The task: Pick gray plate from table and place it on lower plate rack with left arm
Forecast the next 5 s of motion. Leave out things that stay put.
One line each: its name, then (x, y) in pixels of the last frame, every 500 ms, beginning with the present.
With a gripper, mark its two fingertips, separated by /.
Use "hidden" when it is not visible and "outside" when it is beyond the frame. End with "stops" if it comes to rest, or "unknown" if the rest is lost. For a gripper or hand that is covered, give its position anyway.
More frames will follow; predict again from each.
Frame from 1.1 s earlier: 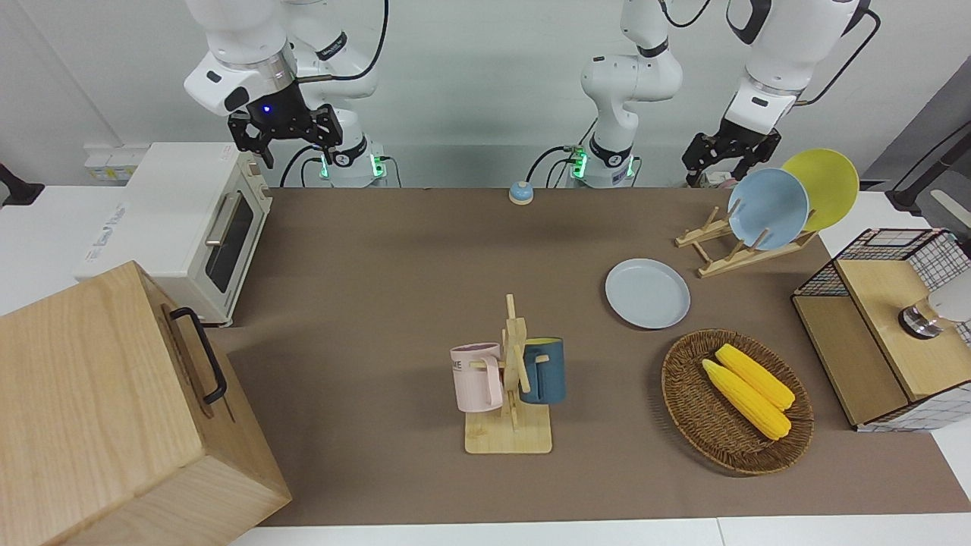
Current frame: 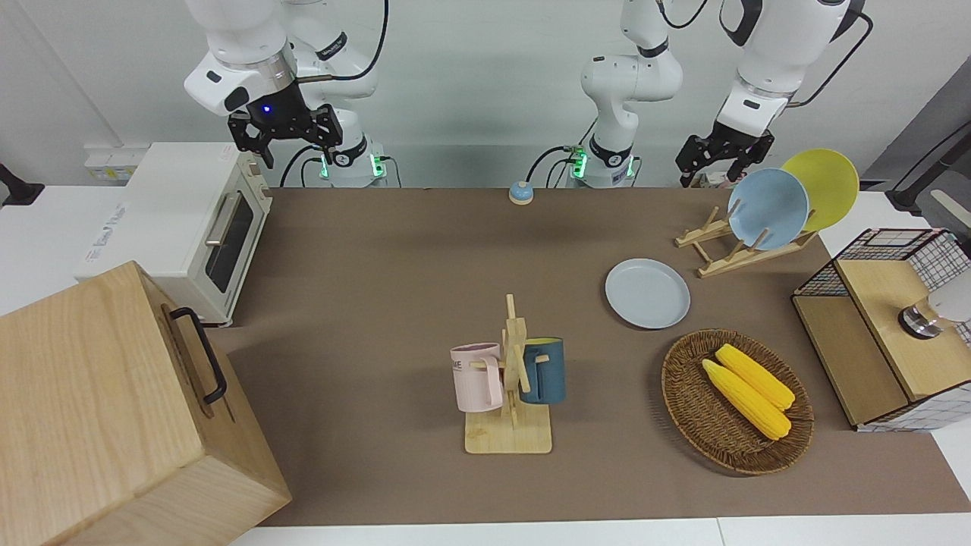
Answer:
gray plate: (648, 293) (648, 293) (648, 293) (648, 293) (648, 293) (648, 293) (648, 293) (648, 293) (649, 289) (652, 285) (688, 248)
right gripper: (684, 187)/(731, 181) (680, 198)/(726, 192) (676, 210)/(720, 204) (672, 230)/(704, 224) (668, 250)/(688, 244) (661, 272)/(669, 266) (660, 281)/(668, 275) (665, 281)/(668, 276) (671, 275)/(673, 271) (680, 267)/(681, 263) (703, 228)/(706, 224)

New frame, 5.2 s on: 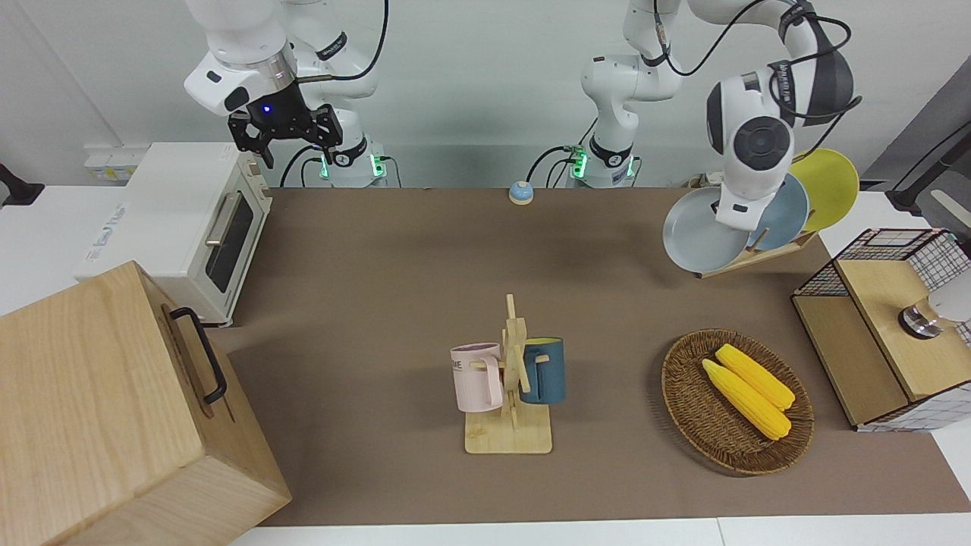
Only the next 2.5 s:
gray plate: (706, 231) (724, 223) stops
right gripper: (715, 209)/(718, 206) (733, 201)/(737, 199) (739, 203)/(746, 201) (721, 205)/(739, 200) (696, 203)/(730, 195) (677, 202)/(722, 191)

